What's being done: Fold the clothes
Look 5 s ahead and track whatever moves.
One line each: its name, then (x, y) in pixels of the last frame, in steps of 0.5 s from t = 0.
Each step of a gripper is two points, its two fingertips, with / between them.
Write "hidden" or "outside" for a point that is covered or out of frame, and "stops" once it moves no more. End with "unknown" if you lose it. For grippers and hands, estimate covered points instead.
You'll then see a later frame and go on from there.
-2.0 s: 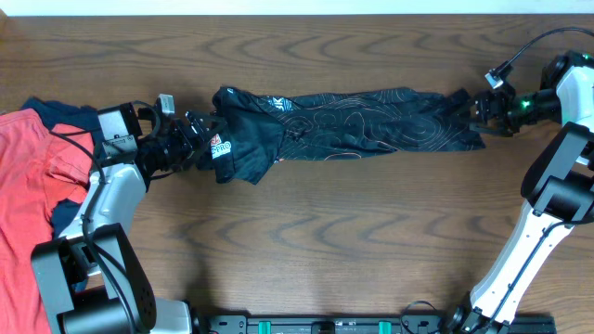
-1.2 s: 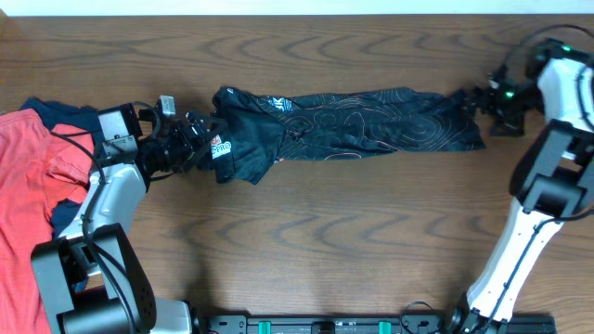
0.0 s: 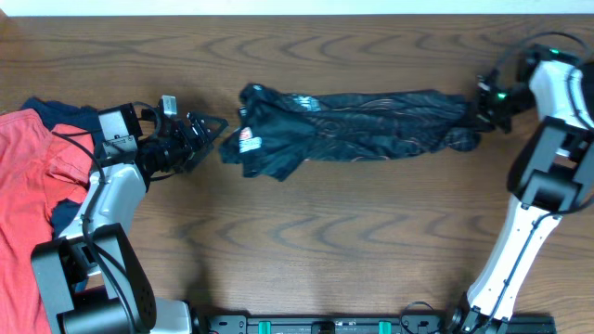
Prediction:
black patterned jersey: (347, 127) (360, 127) (356, 125) (343, 127) (331, 129) (328, 129) (325, 130) (323, 130) (319, 129) (306, 127) (307, 127)
robot's right gripper: (459, 127)/(459, 127) (478, 130)/(478, 131) (459, 105)/(460, 105) (433, 117)/(433, 117) (409, 126)/(409, 126) (356, 135)/(381, 132) (354, 132)/(361, 131) (402, 134)/(415, 136) (392, 155)/(394, 156) (370, 163)/(370, 163) (363, 142)/(370, 142)

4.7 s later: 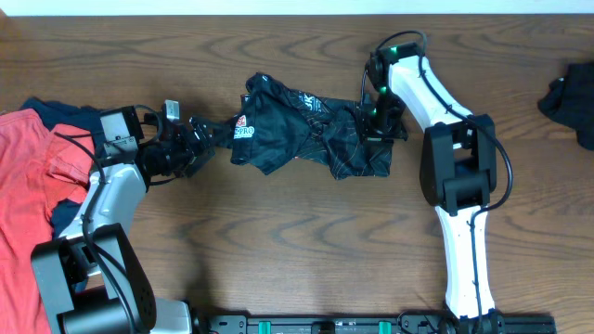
black patterned jersey: (305, 127) (307, 127) (309, 127) (310, 128) (313, 128) (317, 132) (323, 140) (342, 137) (349, 134) (351, 135) (354, 136)
robot's left gripper: (215, 140)/(230, 123) (215, 140)/(230, 123) (207, 149)/(229, 131) (210, 128)/(231, 115) (233, 115)/(253, 106) (263, 129)/(263, 129) (268, 149)/(268, 149) (293, 136)/(293, 135) (305, 107)/(305, 107) (293, 107)/(294, 106) (326, 122)/(327, 122)
robot's right gripper: (369, 160)/(370, 161) (355, 138)/(366, 138) (363, 127)/(372, 127) (367, 107)/(382, 106) (363, 101)/(378, 99) (359, 102)/(376, 100) (373, 84)/(395, 83) (390, 67)/(414, 67) (401, 65)/(425, 66) (411, 64)/(436, 67) (413, 66)/(438, 68)

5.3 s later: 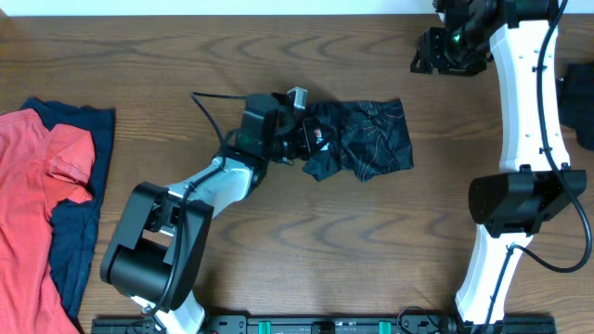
black patterned jersey: (355, 136) (361, 137) (362, 138) (367, 140) (369, 141) (367, 142) (367, 142) (367, 142) (367, 142) (370, 141) (372, 140)
robot's left gripper: (339, 128)/(339, 128) (351, 129)/(352, 129) (355, 125)/(356, 125) (367, 138)/(368, 138) (371, 130)/(375, 131) (375, 132)/(407, 143) (341, 112)/(372, 117) (307, 127)/(338, 123) (337, 141)/(363, 139) (356, 151)/(386, 151) (372, 147)/(373, 147)
robot's right gripper: (413, 67)/(438, 69) (424, 70)/(448, 72) (446, 105)/(473, 109) (441, 115)/(467, 119) (441, 116)/(466, 120) (441, 117)/(466, 121) (441, 118)/(466, 122) (441, 120)/(466, 124) (441, 121)/(466, 125) (441, 123)/(464, 128) (442, 128)/(464, 131)

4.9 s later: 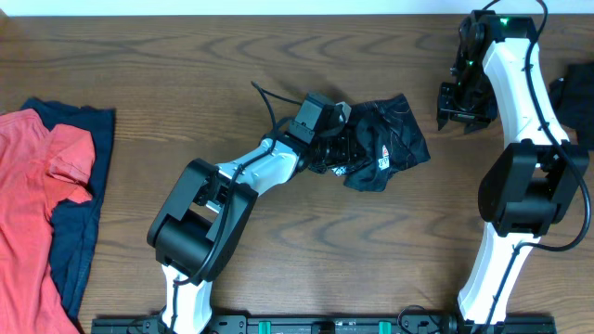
black patterned jersey: (373, 141) (366, 138) (322, 122) (324, 125) (325, 126) (324, 125) (323, 125) (324, 124) (323, 123) (303, 117) (284, 110)
robot's left gripper: (366, 151)/(375, 150) (344, 109)/(344, 109) (268, 95)/(269, 95) (278, 109)/(301, 100) (305, 123)/(331, 119) (259, 106)/(287, 96) (235, 105)/(264, 92) (239, 96)/(267, 84) (286, 109)/(301, 102) (302, 119)/(303, 119) (276, 89)/(278, 89)

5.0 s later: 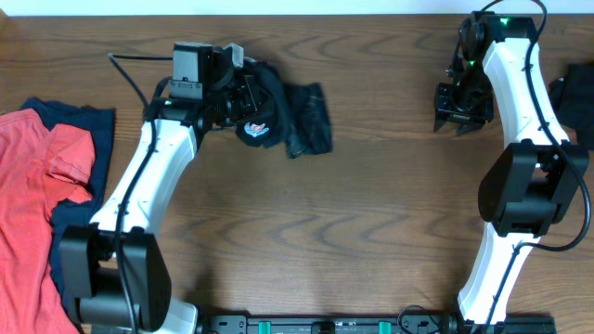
black patterned jersey: (284, 110) (289, 129) (292, 132) (296, 135) (303, 136) (304, 136) (304, 136) (304, 134) stops
robot's left gripper: (276, 89)/(278, 89) (293, 109)/(295, 108) (306, 126)/(341, 121) (316, 98)/(352, 94) (322, 79)/(362, 78) (300, 110)/(340, 106) (299, 117)/(338, 113) (290, 89)/(327, 82) (314, 100)/(350, 94) (306, 61)/(339, 52) (303, 99)/(335, 86)

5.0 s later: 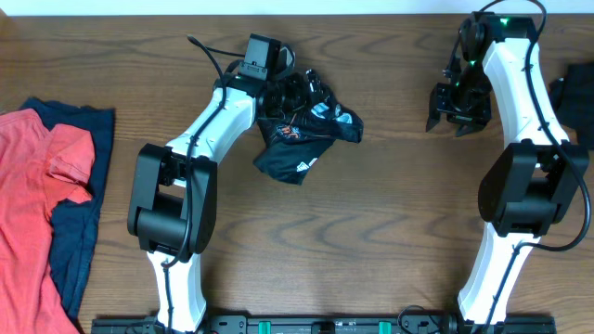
black patterned jersey: (303, 131) (303, 131) (304, 123) (303, 119) (303, 118) (303, 118) (303, 118) (303, 118) (304, 118) (306, 118) (313, 117)
robot's left gripper: (303, 99)/(335, 86) (317, 106)/(351, 97) (317, 79)/(348, 70) (320, 56)/(352, 46) (247, 82)/(278, 62) (243, 99)/(273, 81) (225, 117)/(255, 97) (239, 121)/(270, 103) (260, 133)/(291, 116) (272, 128)/(297, 108) (291, 117)/(292, 116)
robot's right gripper: (430, 128)/(455, 134) (429, 127)/(455, 133) (429, 129)/(455, 135) (428, 129)/(456, 135) (425, 127)/(459, 134) (414, 123)/(452, 130) (370, 124)/(409, 124) (366, 127)/(403, 127) (368, 97)/(407, 96) (373, 76)/(415, 70) (377, 59)/(421, 50)

